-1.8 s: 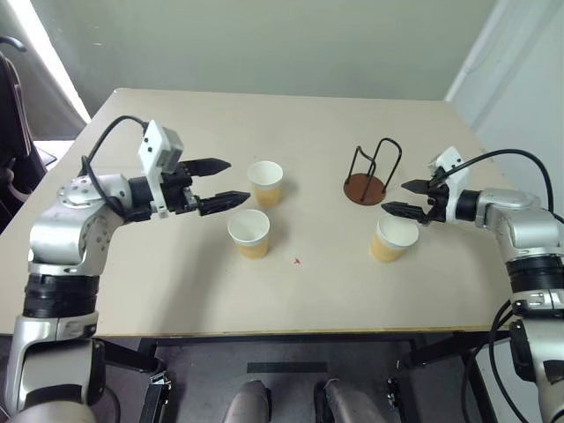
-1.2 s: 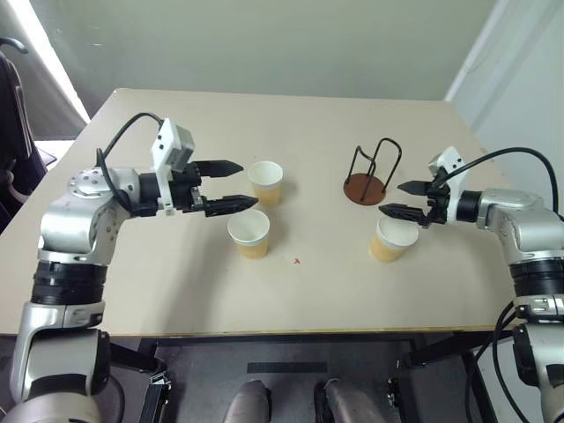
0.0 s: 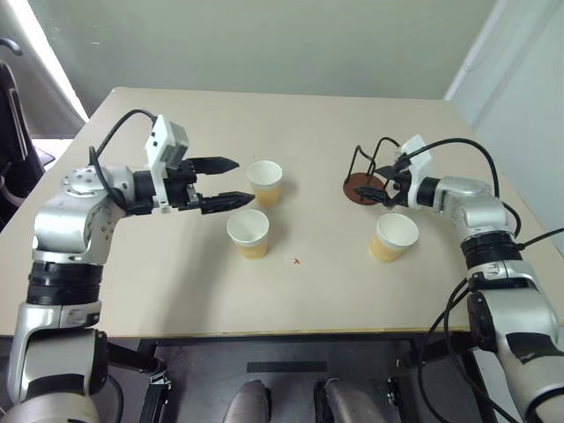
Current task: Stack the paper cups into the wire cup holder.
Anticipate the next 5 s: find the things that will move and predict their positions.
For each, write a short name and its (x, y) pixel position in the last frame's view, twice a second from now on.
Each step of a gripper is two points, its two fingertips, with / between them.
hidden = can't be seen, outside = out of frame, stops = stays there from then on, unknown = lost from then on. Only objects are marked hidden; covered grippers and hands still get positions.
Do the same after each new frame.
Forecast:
wire cup holder with wooden base: (370, 174) (370, 174) (363, 180) (345, 197) (334, 219) (326, 230) (321, 234) (315, 237) (313, 240) stops
left gripper: (240, 165)/(256, 196) (239, 164)/(255, 196) (238, 164)/(254, 196) (241, 167)/(254, 198) (246, 188)/(256, 221) (248, 209)/(254, 242) (245, 219)/(249, 253) (242, 228)/(244, 264) (242, 230)/(244, 268) (245, 227)/(247, 265) (248, 224)/(250, 262)
right gripper: (373, 171)/(354, 189) (367, 177)/(360, 184) (362, 184)/(359, 187) (349, 202)/(347, 206) (341, 225)/(339, 229) (336, 237)/(334, 242) (331, 241)/(330, 245) (327, 244)/(326, 248) (328, 243)/(329, 252) (337, 232)/(340, 256) (345, 222)/(352, 259)

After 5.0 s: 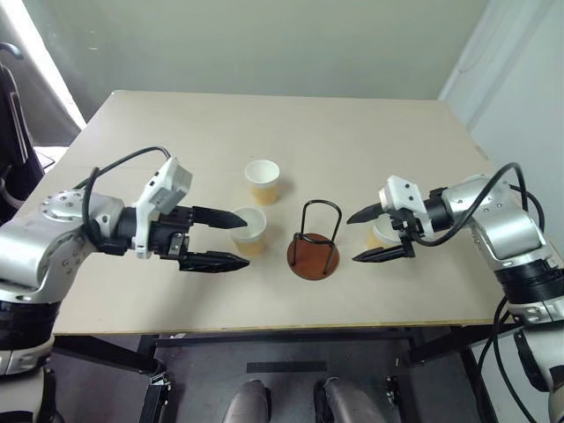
yellow and white paper cup: (264, 182) (264, 182) (264, 182) (266, 180) (267, 179) (269, 178) (270, 178) (263, 179) (273, 160) (312, 150) (320, 171)
yellow and white paper cup: (248, 232) (248, 232) (248, 232) (249, 231) (251, 231) (252, 230) (254, 229) (254, 229) (256, 228) stops
left gripper: (248, 224)/(250, 262) (233, 202)/(240, 239) (222, 170)/(232, 208) (235, 146)/(240, 187) (249, 150)/(245, 188) (254, 158)/(248, 193) (260, 166)/(250, 197) (252, 180)/(249, 190) (260, 165)/(259, 170) (291, 153)/(291, 160) (295, 171)/(295, 179)
right gripper: (345, 222)/(352, 259) (362, 201)/(363, 238) (362, 176)/(360, 214) (354, 157)/(350, 198) (353, 153)/(349, 194) (353, 153)/(349, 195) (353, 153)/(350, 196) (357, 158)/(353, 199) (370, 169)/(368, 210) (375, 182)/(374, 223) (370, 187)/(369, 228)

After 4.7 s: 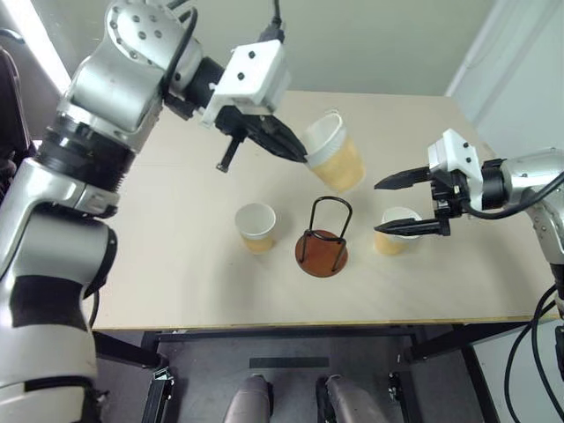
yellow and white paper cup: (332, 152) (311, 184) (310, 189) (308, 195) (322, 215) (330, 233) (328, 235) (327, 233) stops
yellow and white paper cup: (397, 230) (397, 230) (397, 230) (397, 230) (397, 230) (397, 230) (396, 229) (394, 226) (393, 224) (391, 223) (396, 179)
left gripper: (308, 154)/(308, 162) (287, 182)/(287, 190) (288, 188)/(287, 195) (288, 194)/(287, 200) (299, 191)/(285, 215) (313, 154)/(295, 201) (296, 135)/(286, 185) (273, 152)/(267, 199) (250, 170)/(247, 213) (240, 173)/(239, 214) (236, 172)/(235, 213)
right gripper: (374, 187)/(373, 228) (368, 187)/(367, 228) (367, 186)/(365, 227) (366, 184)/(363, 226) (366, 188)/(363, 229) (369, 190)/(366, 231) (374, 199)/(371, 234) (381, 211)/(376, 238) (387, 223)/(381, 242) (392, 226)/(382, 240) (404, 182)/(386, 199)

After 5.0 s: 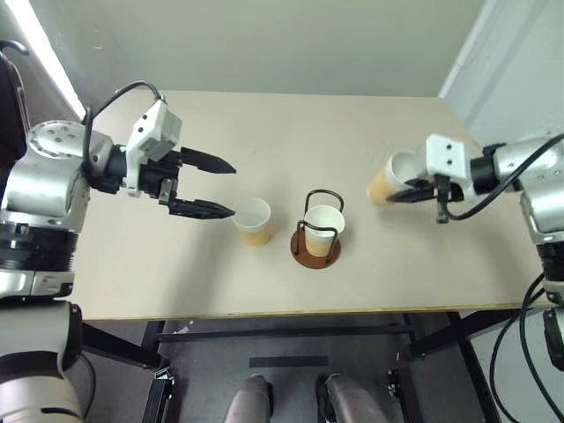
yellow and white paper cup: (396, 179) (355, 161) (341, 184) (335, 198) (325, 218) (325, 222) stops
left gripper: (236, 172)/(235, 213) (243, 174)/(241, 214) (244, 174)/(241, 215) (243, 174)/(241, 215) (244, 174)/(241, 215) (245, 174)/(242, 215) (244, 178)/(240, 219) (239, 188)/(232, 230) (243, 192)/(233, 232) (251, 196)/(238, 234) (254, 197)/(239, 235)
right gripper: (404, 182)/(386, 199) (367, 166)/(345, 187) (349, 189)/(333, 208) (343, 204)/(331, 222) (326, 211)/(329, 232) (315, 198)/(322, 235) (320, 167)/(320, 212) (349, 149)/(343, 195) (363, 176)/(361, 227) (372, 181)/(370, 231) (377, 184)/(375, 233)

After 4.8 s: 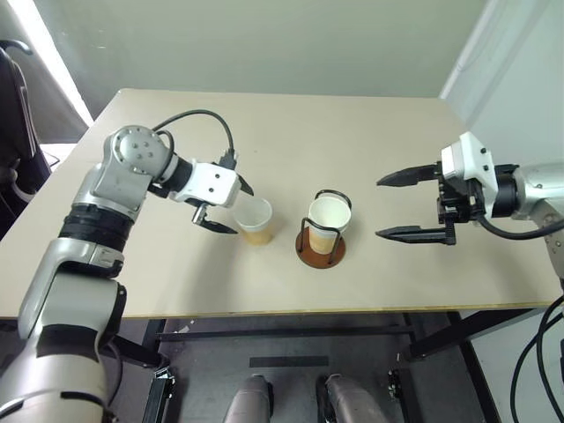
yellow and white paper cup: (254, 221) (254, 221) (260, 199) (267, 177) (285, 157) (307, 154) (323, 165) (325, 181) (327, 185) (329, 190) (331, 195)
left gripper: (254, 195)/(239, 233) (256, 201)/(239, 238) (257, 190)/(249, 213) (259, 179)/(259, 188) (275, 161)/(276, 169) (294, 156)/(296, 165) (308, 166)/(309, 175) (310, 181)/(312, 190) (313, 186)/(314, 195) (315, 191)/(316, 199) (317, 197)/(317, 205)
right gripper: (376, 183)/(375, 233) (377, 184)/(376, 234) (384, 187)/(383, 236) (390, 191)/(390, 238) (383, 185)/(384, 231) (381, 184)/(380, 229) (380, 184)/(378, 229) (380, 185)/(377, 229) (379, 186)/(376, 230) (379, 189)/(375, 232) (379, 192)/(375, 235)

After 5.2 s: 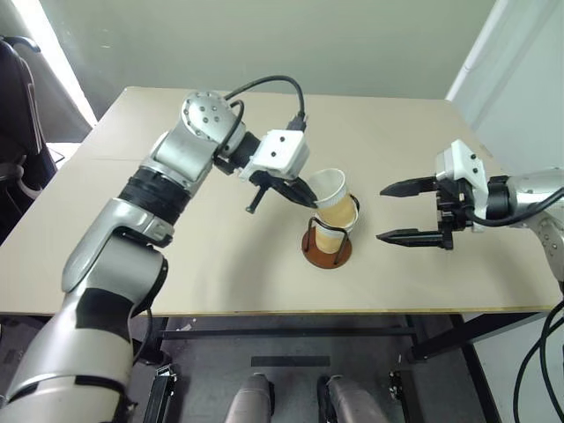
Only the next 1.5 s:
yellow and white paper cup: (332, 198) (335, 204) (330, 215) (330, 213)
left gripper: (317, 200)/(317, 208) (317, 197)/(311, 210) (309, 126)/(305, 171) (223, 120)/(245, 148)
right gripper: (379, 193)/(375, 236) (381, 193)/(377, 236) (381, 190)/(375, 232) (391, 167)/(371, 191)

